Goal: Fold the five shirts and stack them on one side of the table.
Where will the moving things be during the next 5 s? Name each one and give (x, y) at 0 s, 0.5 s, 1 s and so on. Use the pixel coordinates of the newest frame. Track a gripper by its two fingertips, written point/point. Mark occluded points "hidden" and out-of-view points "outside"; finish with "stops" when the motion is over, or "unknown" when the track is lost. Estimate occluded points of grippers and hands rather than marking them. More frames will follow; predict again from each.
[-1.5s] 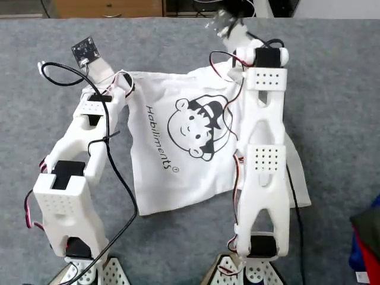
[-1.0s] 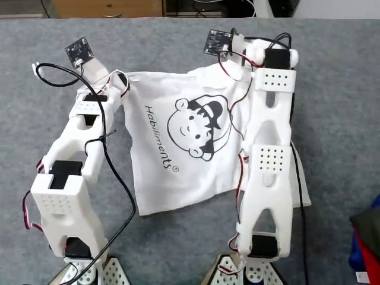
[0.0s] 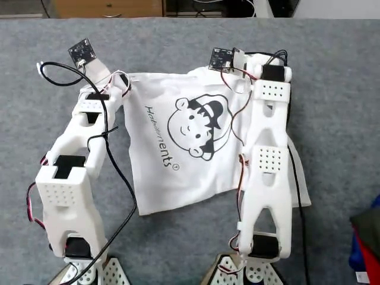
white printed T-shirt: (209, 133) (210, 132) (210, 130) (198, 119) (182, 105) (167, 91) (160, 91) (158, 98) (161, 107) (164, 117) (142, 99)
left gripper: (131, 85)/(128, 80) (131, 85)/(128, 80) (131, 84)/(128, 80) (112, 69)/(109, 65) (89, 51)/(85, 46) (66, 32)/(61, 27) (39, 37)/(32, 35) (19, 49)/(12, 48) (10, 63)/(6, 60) (2, 77)/(1, 72) (13, 23)/(5, 26)
right gripper: (257, 70)/(258, 64) (261, 61)/(262, 56) (265, 53)/(266, 47) (272, 40)/(275, 35) (280, 25)/(285, 21) (288, 11)/(295, 7) (297, 11)/(305, 8) (309, 14)/(318, 11) (325, 14)/(335, 12) (341, 15)/(352, 12) (246, 2)/(255, 0)

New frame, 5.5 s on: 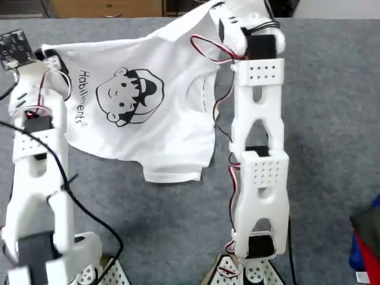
white printed T-shirt: (144, 100) (144, 100) (144, 101) (141, 106) (137, 114) (137, 119) (137, 124) (137, 127) (137, 128) stops
left gripper: (47, 50)/(39, 52) (66, 54)/(60, 54) (74, 52)/(68, 52) (70, 61)/(64, 62) (50, 67)/(43, 69) (52, 77)/(45, 79) (54, 87)/(47, 90) (55, 93)/(48, 96) (61, 115)/(54, 116) (59, 118)/(53, 119) (62, 126)/(54, 127)
right gripper: (214, 7)/(221, 3) (209, 11)/(216, 8) (204, 12)/(211, 8) (202, 33)/(208, 30) (201, 65)/(207, 63) (204, 88)/(210, 85) (207, 110)/(213, 107) (202, 160)/(208, 157) (201, 169)/(207, 166) (198, 178)/(204, 175) (202, 185)/(208, 182)

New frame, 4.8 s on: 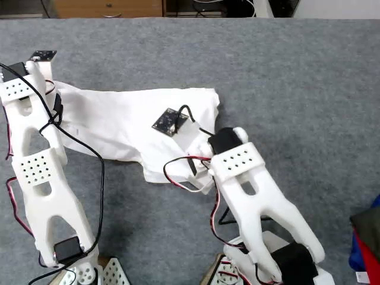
left gripper: (61, 124)/(54, 125) (63, 129)/(54, 129) (64, 128)/(50, 125) (50, 108)/(36, 108) (64, 121)/(49, 120) (75, 122)/(60, 119) (66, 119)/(55, 117) (59, 126)/(47, 121) (64, 136)/(47, 126) (68, 142)/(49, 130) (69, 144)/(51, 132)
right gripper: (202, 185)/(208, 182) (202, 186)/(209, 182) (203, 185)/(215, 180) (208, 163)/(222, 156) (207, 133)/(221, 126) (228, 121)/(242, 113) (234, 118)/(247, 109) stops

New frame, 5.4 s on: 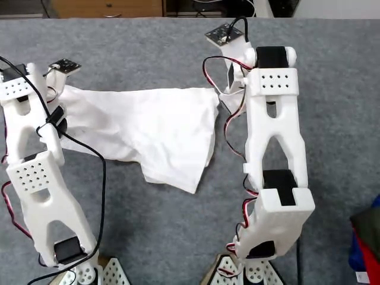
left gripper: (62, 136)/(51, 131) (60, 126)/(52, 125) (51, 128)/(42, 126) (49, 129)/(41, 126) (59, 126)/(51, 124) (66, 126)/(58, 124) (65, 131)/(56, 127) (63, 136)/(53, 130) (45, 132)/(34, 127) (31, 163)/(16, 154) (33, 177)/(16, 166)
right gripper: (233, 118)/(247, 109) (233, 118)/(247, 109) (233, 118)/(247, 109) (225, 118)/(238, 109) (203, 118)/(215, 110) (188, 117)/(199, 110) (201, 113)/(210, 107) (214, 109)/(221, 105) (183, 111)/(194, 103) (173, 164)/(180, 153) (168, 171)/(174, 163)

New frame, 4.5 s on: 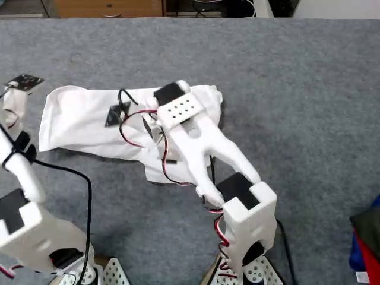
white printed T-shirt: (138, 128) (138, 127) (137, 126) (136, 124) (134, 121) stops
left gripper: (31, 163)/(16, 154) (33, 177)/(16, 166) (35, 189)/(16, 175) (33, 187)/(15, 174) (32, 187)/(15, 173) (32, 187)/(15, 173) (32, 187)/(15, 174) (33, 188)/(16, 174) (34, 189)/(16, 175) (35, 190)/(17, 176) (36, 191)/(18, 177)
right gripper: (173, 164)/(180, 153) (168, 171)/(174, 163) (166, 172)/(169, 167) (168, 150)/(171, 144) (170, 131)/(173, 126) (169, 125)/(172, 119) (170, 126)/(174, 119) (172, 126)/(176, 118) (174, 125)/(178, 118) (174, 114)/(180, 106) (176, 103)/(183, 94)

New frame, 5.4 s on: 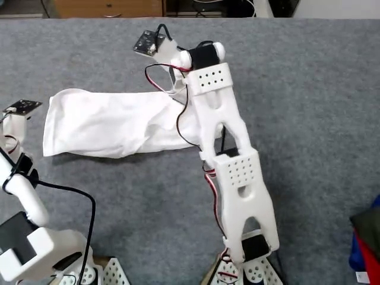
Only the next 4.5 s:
white printed T-shirt: (133, 122) (133, 122) (133, 122) (133, 122) (133, 122) (133, 122) (133, 122) (130, 122) (94, 128) (97, 123)
left gripper: (34, 189)/(18, 175) (34, 189)/(18, 175) (34, 189)/(18, 175) (33, 179)/(17, 168) (45, 154)/(27, 145) (61, 129)/(42, 123) (66, 132)/(47, 125) (58, 125)/(51, 123) (20, 134)/(12, 134) (31, 100)/(24, 101)
right gripper: (186, 106)/(194, 97) (189, 125)/(197, 116) (177, 118)/(184, 110) (177, 102)/(184, 94) (192, 98)/(199, 90) (205, 97)/(213, 89) (205, 97)/(213, 89) (209, 92)/(217, 84) (207, 100)/(215, 93) (233, 102)/(243, 96)

